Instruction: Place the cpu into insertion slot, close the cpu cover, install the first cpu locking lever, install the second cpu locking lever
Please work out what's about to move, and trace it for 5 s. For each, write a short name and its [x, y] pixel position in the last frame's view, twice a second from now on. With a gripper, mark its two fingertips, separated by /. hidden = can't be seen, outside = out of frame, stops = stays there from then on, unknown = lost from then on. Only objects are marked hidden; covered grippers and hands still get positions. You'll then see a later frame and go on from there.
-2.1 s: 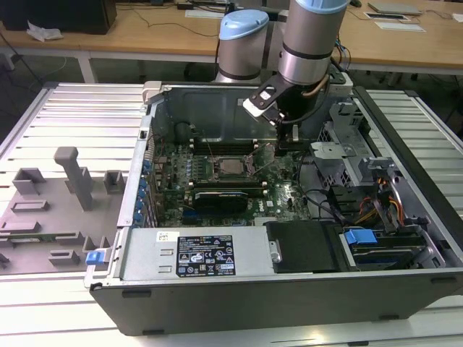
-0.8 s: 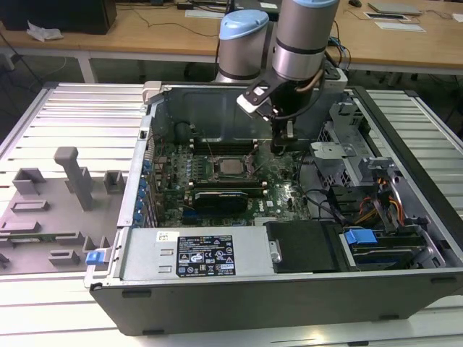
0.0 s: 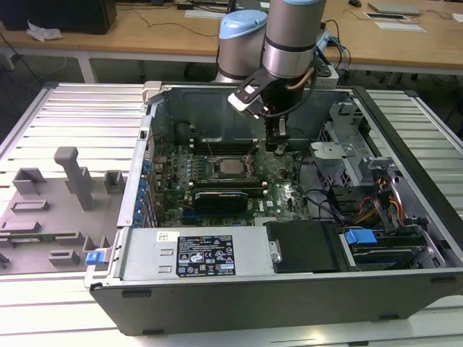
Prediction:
metal CPU socket cover: [252, 159] [245, 162] [239, 164] [232, 167] stops
gripper: [270, 149]/[270, 149] [265, 148]/[265, 148] [260, 147]/[260, 147] [255, 147]/[255, 147] [251, 148]/[251, 148] [247, 151]/[247, 150] [245, 153]/[245, 153] [243, 154]/[243, 154] [241, 155]/[241, 155] [238, 158]/[238, 158] [236, 159]/[236, 158]

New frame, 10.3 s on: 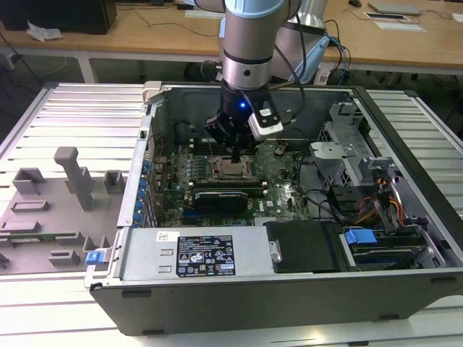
gripper: [236, 160]/[236, 160] [236, 160]/[236, 160] [237, 161]/[237, 161] [241, 161]/[241, 161] [240, 162]/[239, 162] [232, 163]/[232, 163] [227, 164]/[227, 164] [221, 164]/[221, 164] [220, 165]/[219, 165] stops

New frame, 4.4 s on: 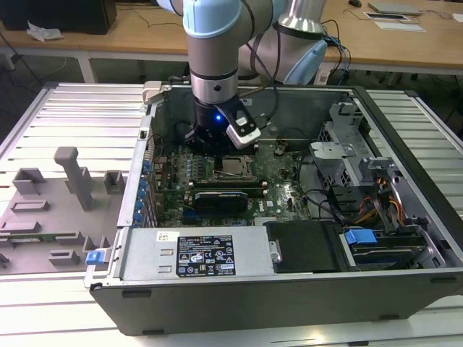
gripper: [219, 166]/[219, 166] [219, 167]/[219, 167] [220, 167]/[219, 167] [220, 165]/[219, 165] [225, 165]/[225, 165] [232, 165]/[232, 165] [232, 161]/[232, 161] [233, 156]/[233, 156] stops

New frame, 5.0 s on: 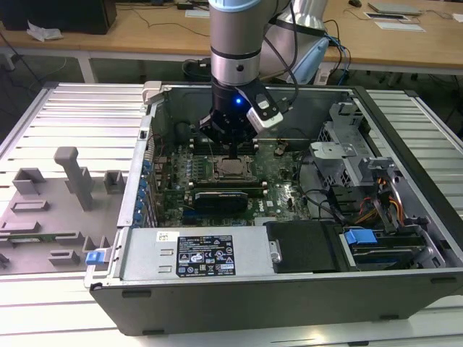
gripper: [233, 156]/[233, 156] [233, 155]/[233, 155] [233, 151]/[233, 151] [226, 150]/[226, 150] [217, 149]/[217, 149] [209, 149]/[208, 149] [204, 148]/[204, 148] [203, 146]/[203, 146] [201, 144]/[201, 144] [200, 140]/[200, 140] [201, 137]/[200, 137]

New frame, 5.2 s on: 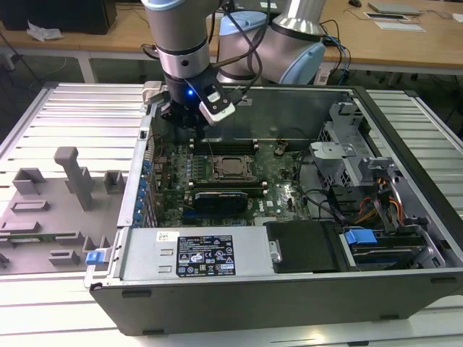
thin metal CPU locking lever: [208, 145] [213, 146] [218, 147] [222, 149] [227, 150] stops
gripper: [201, 136]/[201, 137] [205, 137]/[205, 137] [215, 137]/[214, 137] [222, 138]/[222, 138] [224, 138]/[224, 138] [229, 139]/[229, 139] [231, 143]/[230, 143] stops

